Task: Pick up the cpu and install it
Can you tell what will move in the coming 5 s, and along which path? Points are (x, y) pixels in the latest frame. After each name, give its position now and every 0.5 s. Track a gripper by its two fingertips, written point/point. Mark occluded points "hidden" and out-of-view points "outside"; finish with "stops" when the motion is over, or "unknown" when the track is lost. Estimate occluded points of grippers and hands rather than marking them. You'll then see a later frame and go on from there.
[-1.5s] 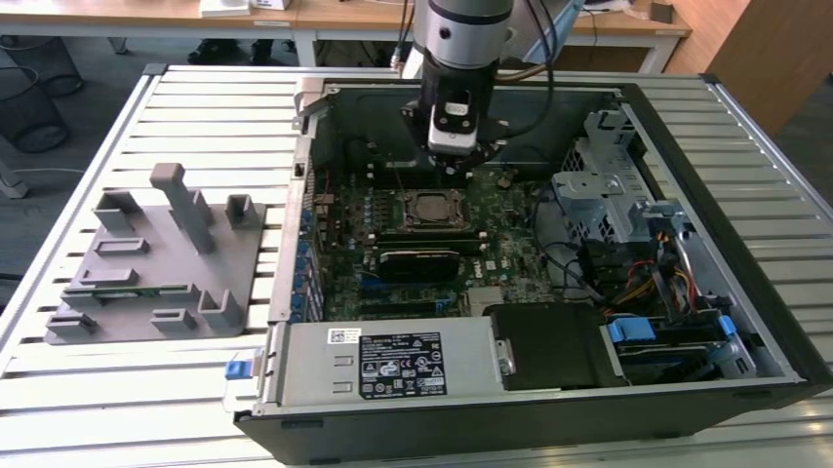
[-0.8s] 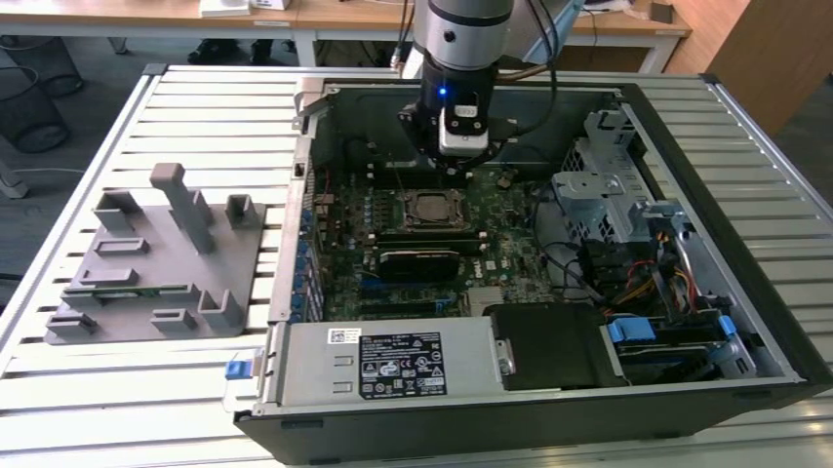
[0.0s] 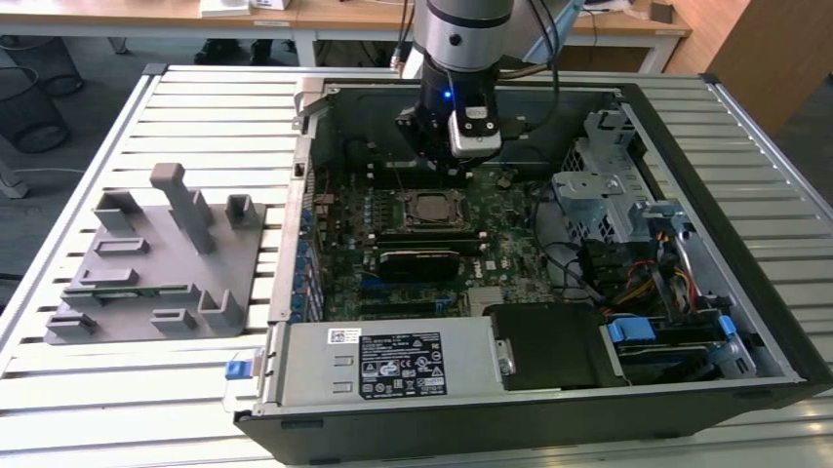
gripper: (440, 189)/(439, 189) (439, 190)/(439, 190) (439, 190)/(439, 190) (439, 191)/(439, 191) (439, 191)/(438, 191) (431, 191)/(430, 191) (428, 190)/(428, 190) stops

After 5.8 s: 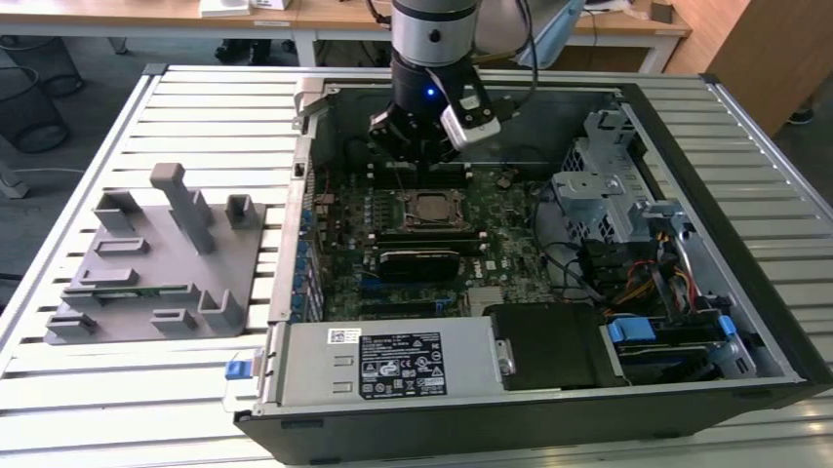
gripper: (420, 187)/(419, 187) (418, 187)/(418, 187) (416, 187)/(416, 187) (409, 187)/(409, 187) (402, 188)/(402, 188) (402, 188)/(401, 188) (397, 189)/(397, 189) (392, 188)/(392, 188) (388, 185)/(388, 185) (385, 179)/(385, 179) (382, 177)/(381, 177)

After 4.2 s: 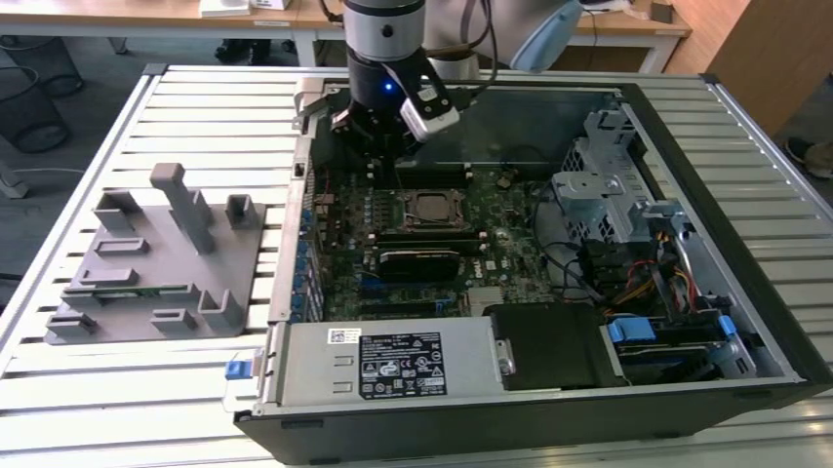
metal CPU socket lever: (396, 173) (396, 173) (396, 173) (396, 173) (397, 172) (400, 172) (410, 172) (423, 179) stops
gripper: (387, 183)/(387, 183) (384, 178)/(384, 178) (381, 176)/(380, 176) (380, 172)/(380, 172) (382, 170)/(381, 170) (390, 169)/(390, 169) (402, 169)/(401, 169) (406, 170)/(406, 170) stops

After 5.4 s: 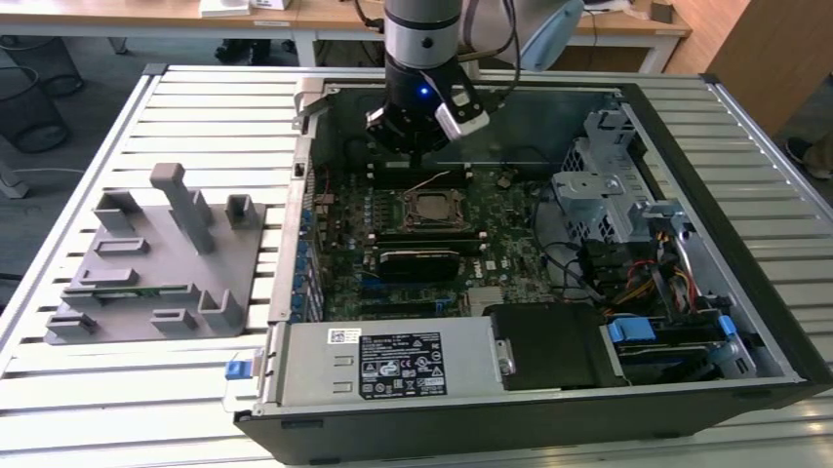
gripper: (413, 175)/(412, 175) (414, 176)/(414, 176) (420, 179)/(419, 179) (421, 180)/(421, 180) (425, 180)/(424, 180) (427, 180)/(427, 180) (428, 179)/(427, 179) (429, 180)/(428, 180) (431, 181)/(431, 181) stops

